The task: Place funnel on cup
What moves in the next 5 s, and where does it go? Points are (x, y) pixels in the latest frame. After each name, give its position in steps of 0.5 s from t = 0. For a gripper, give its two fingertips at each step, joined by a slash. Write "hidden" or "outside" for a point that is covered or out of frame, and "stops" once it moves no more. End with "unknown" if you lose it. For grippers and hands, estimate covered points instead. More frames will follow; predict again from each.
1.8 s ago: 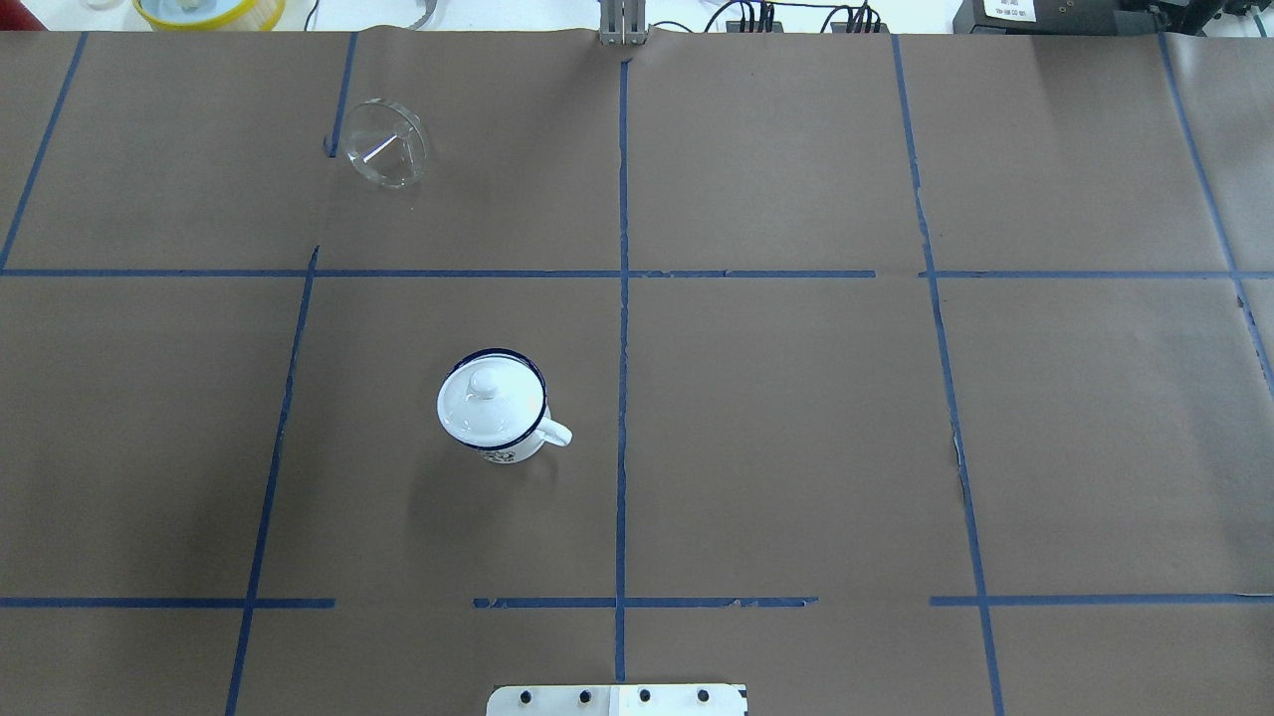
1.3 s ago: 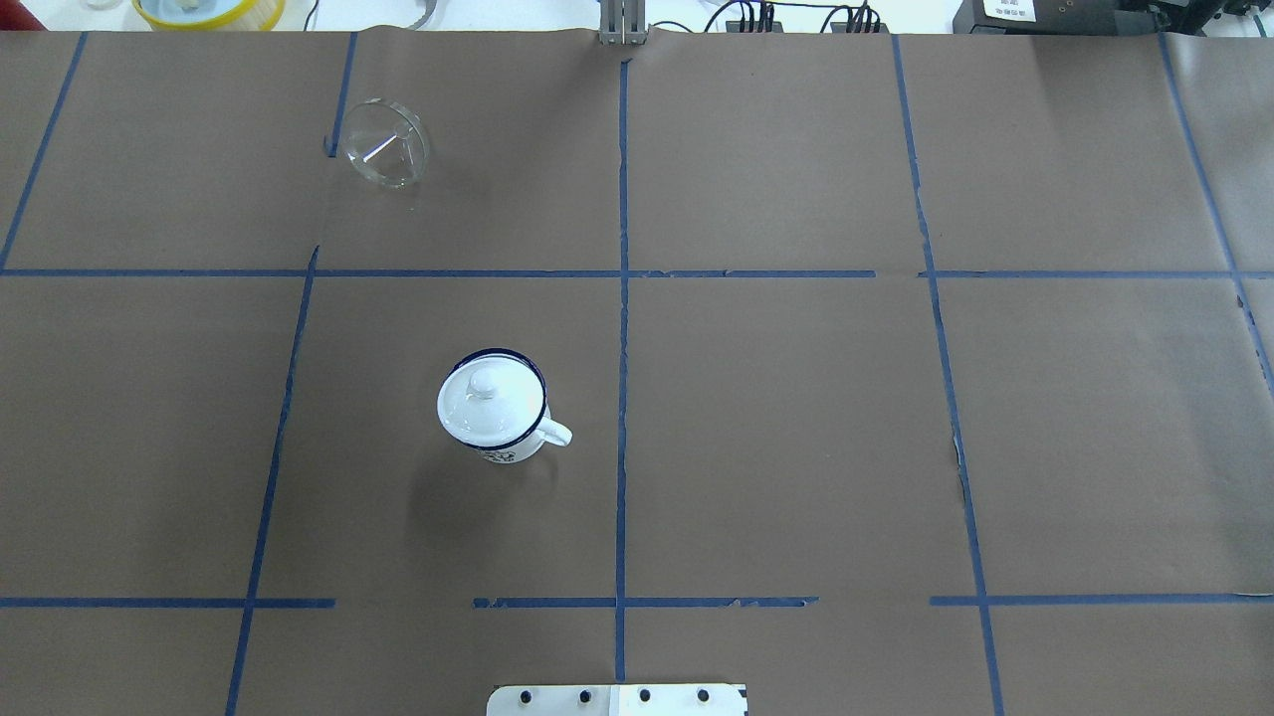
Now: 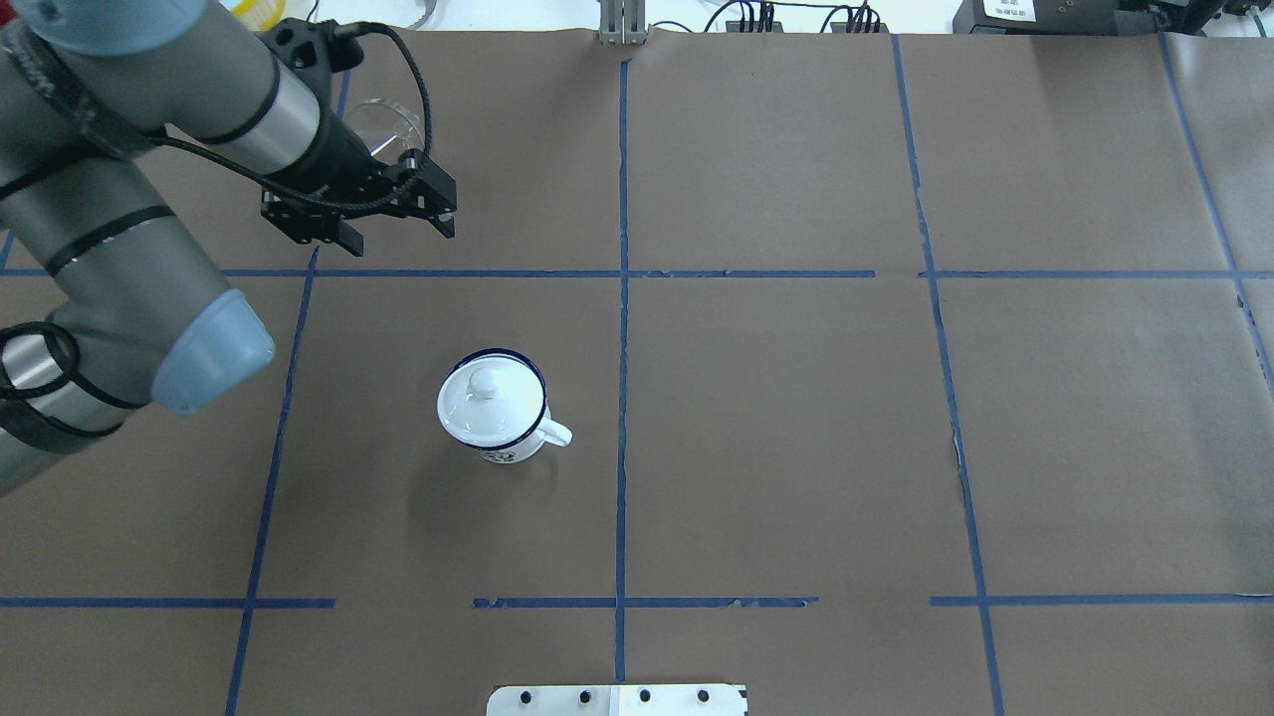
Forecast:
white lid with knob: (490, 402) (490, 402) (490, 402) (490, 402) (490, 402) (490, 402) (488, 402) (476, 373) (420, 316) (353, 321) (376, 379)
robot's left gripper: (362, 244)/(444, 228) (424, 326)/(509, 311) (441, 367)/(525, 354) (453, 377)/(514, 368) (458, 380)/(505, 373) (460, 381)/(507, 374) (468, 382)/(500, 377) (451, 346)/(485, 340) (360, 284)/(395, 277) (305, 306)/(336, 299) (352, 366)/(380, 360)

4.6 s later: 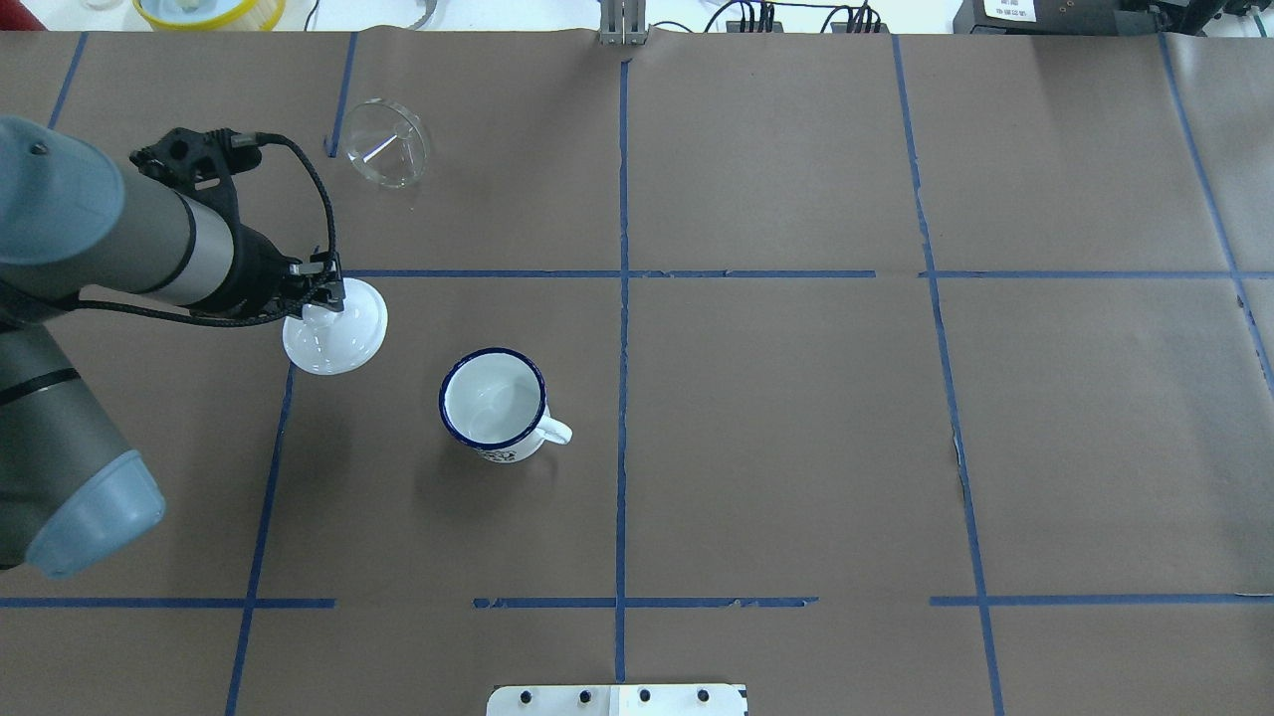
white lid with knob: (334, 326) (380, 388) (388, 403) stops
clear glass funnel: (386, 143) (386, 143) (386, 143) (386, 143) (386, 143) (387, 144) (391, 147) (391, 145) (390, 143) (389, 140) (410, 107)
robot's left gripper: (316, 321)/(347, 314) (359, 380)/(387, 374) (367, 395)/(395, 388) (349, 392)/(416, 377) (342, 326)/(414, 297) (372, 241)/(415, 181) (390, 185)/(404, 117) (380, 152)/(385, 84) (379, 130)/(381, 67) (383, 100)/(384, 94) (404, 49)/(404, 46)

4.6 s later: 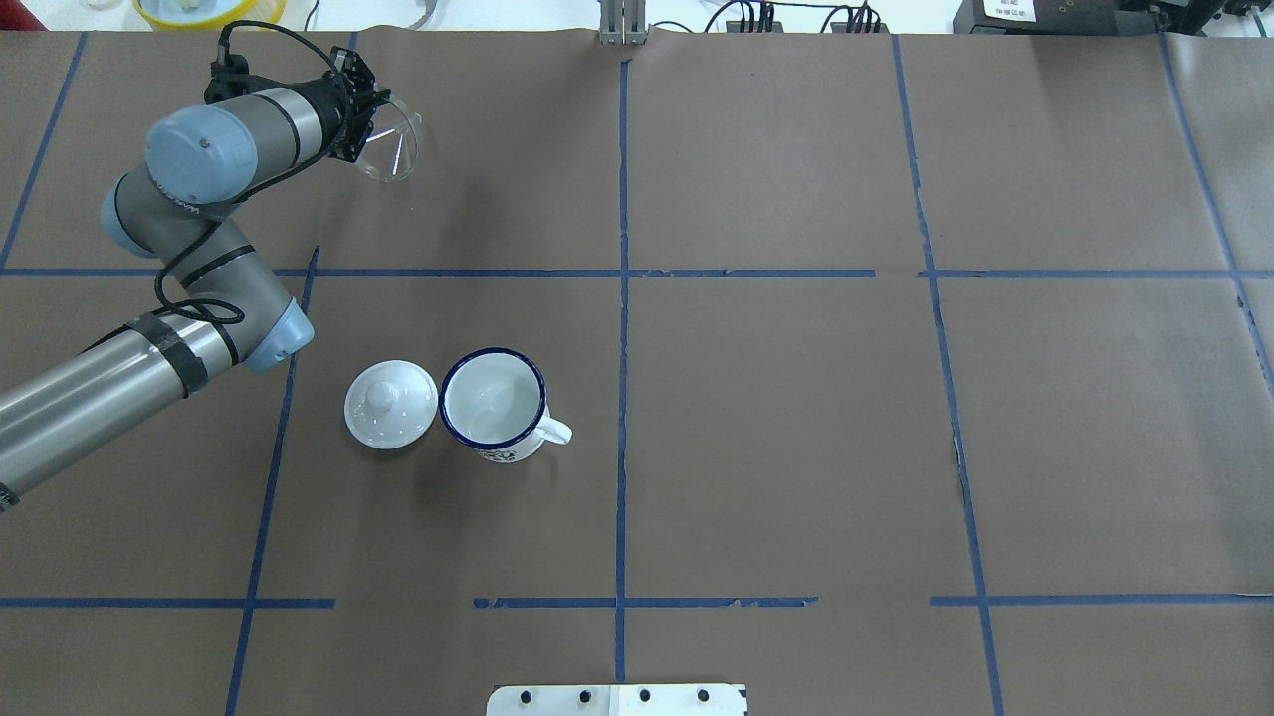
clear glass funnel: (388, 139) (419, 94) (462, 82) (476, 130) (497, 321) (492, 366) (493, 390) stops
robot's left gripper: (385, 94)/(385, 92) (419, 30)/(419, 27) (470, 16)/(471, 12) (531, 84)/(533, 80) (533, 270)/(536, 267) (522, 348)/(525, 346) (537, 368)/(540, 367) (534, 370)/(537, 369) (534, 369)/(536, 368) (505, 364)/(551, 342) (406, 328)/(492, 307)

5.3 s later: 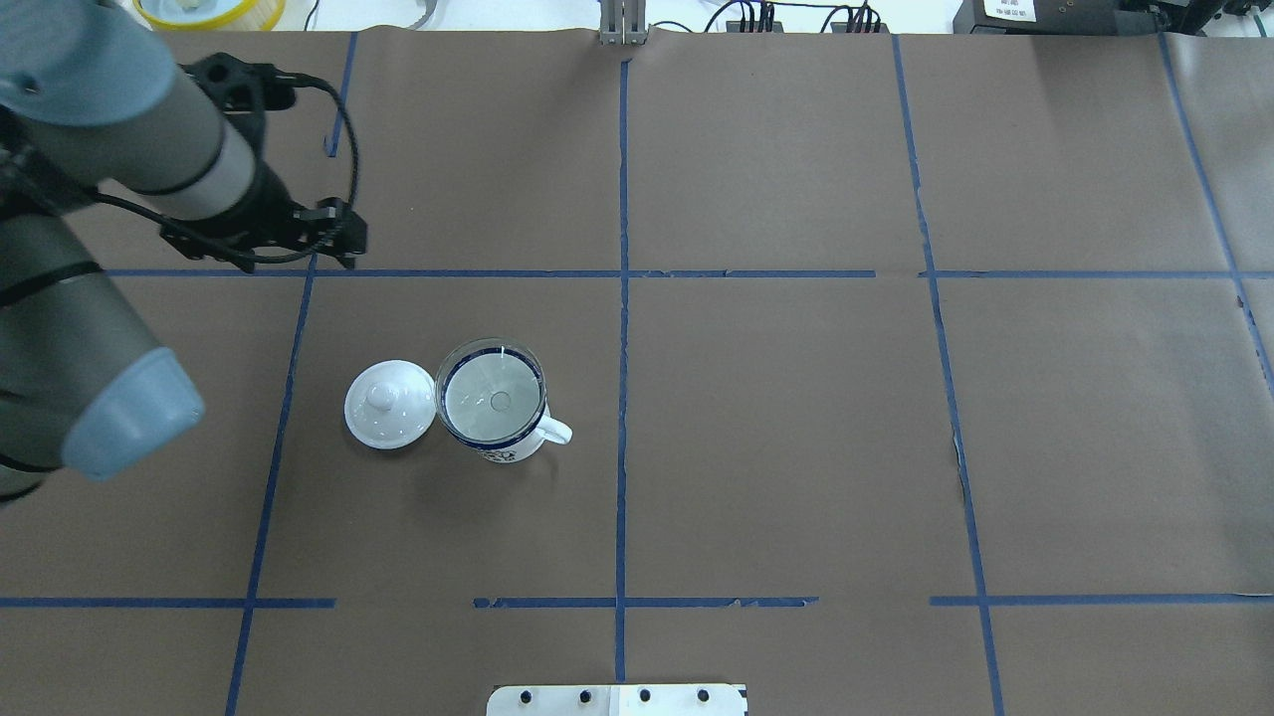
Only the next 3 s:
robot's left gripper: (265, 268)/(357, 265) outside/(34, 251) outside outside outside outside outside

